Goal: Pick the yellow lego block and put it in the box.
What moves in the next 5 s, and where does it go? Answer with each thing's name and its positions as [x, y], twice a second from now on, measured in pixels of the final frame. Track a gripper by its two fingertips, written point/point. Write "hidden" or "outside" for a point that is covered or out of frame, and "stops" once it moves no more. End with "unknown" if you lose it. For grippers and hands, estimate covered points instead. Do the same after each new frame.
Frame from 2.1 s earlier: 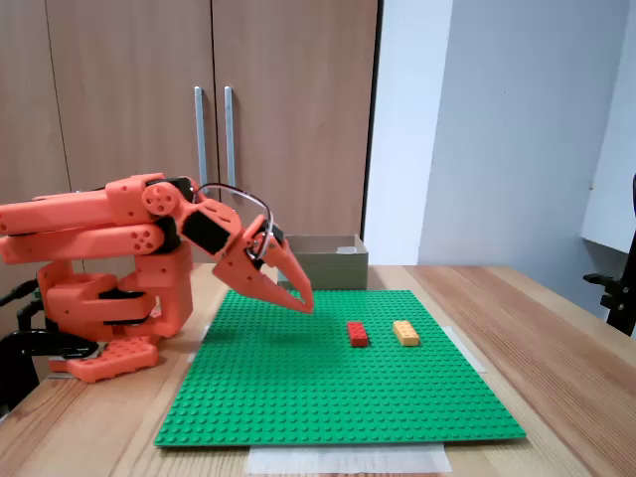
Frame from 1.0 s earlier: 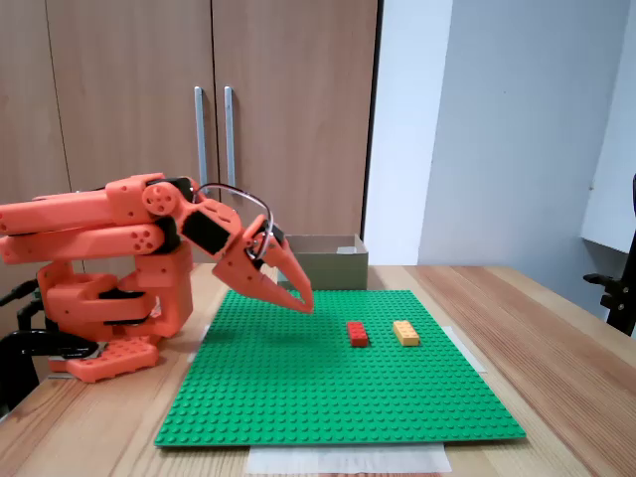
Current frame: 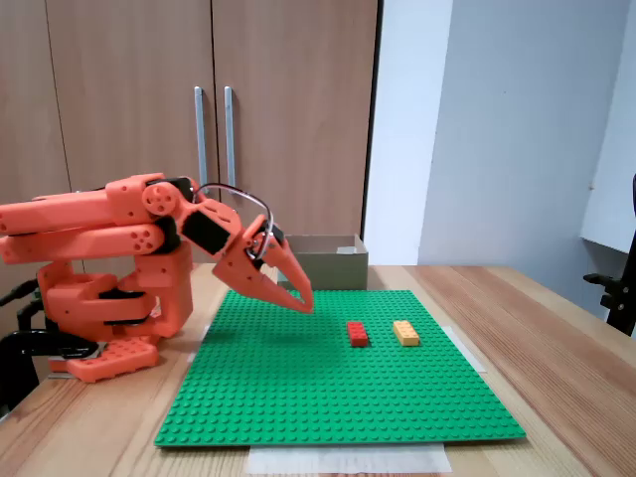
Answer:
gripper: [305, 328]/[305, 328] [305, 328]/[305, 328] [305, 328]/[305, 328] [305, 327]/[305, 327] [300, 298]/[300, 298] [328, 257]/[328, 257] [369, 279]/[388, 271] [395, 285]/[420, 277] [392, 305]/[413, 300] [392, 321]/[412, 318] [394, 326]/[415, 324]

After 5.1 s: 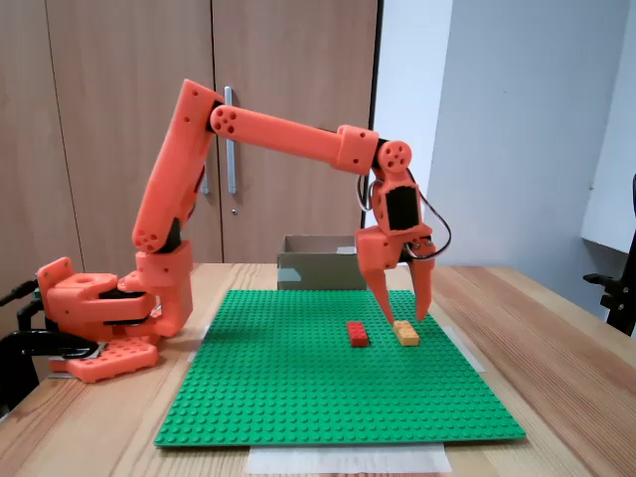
yellow lego block: [405, 333] [405, 333] [404, 333] [398, 325] [381, 283] [364, 242] [346, 207] [329, 190] [324, 206] [326, 235] [330, 254]
gripper: [395, 326]/[416, 324] [393, 335]/[418, 333] [395, 340]/[419, 339] [395, 340]/[408, 339] [391, 330]/[402, 329] [375, 261]/[386, 259] [342, 214]/[351, 210] [327, 196]/[334, 191] [321, 214]/[327, 209] [324, 242]/[330, 238] [327, 262]/[333, 259]

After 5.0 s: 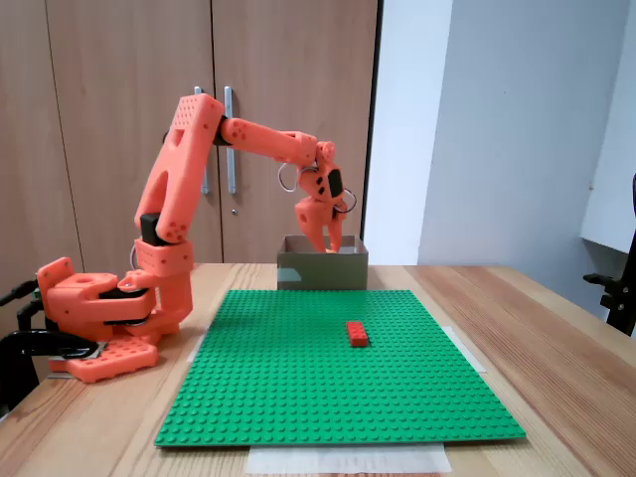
gripper: [327, 262]/[333, 259] [326, 262]/[332, 259] [325, 262]/[336, 256] [324, 262]/[336, 256] [326, 255]/[336, 249] [335, 238]/[344, 231] [367, 229]/[377, 221] [376, 222]/[388, 212] [377, 221]/[389, 208] [363, 235]/[375, 223] [347, 257]/[355, 249]

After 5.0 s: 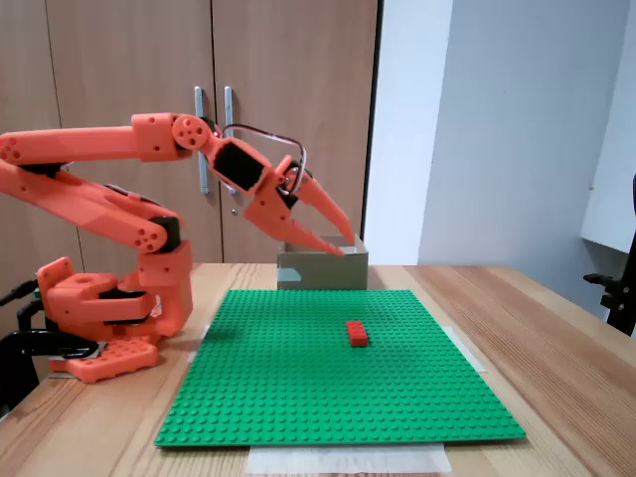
gripper: [347, 257]/[355, 249] [331, 276]/[331, 276] [320, 298]/[320, 298] [314, 314]/[314, 314] [312, 316]/[313, 316] [309, 325]/[309, 324] stops

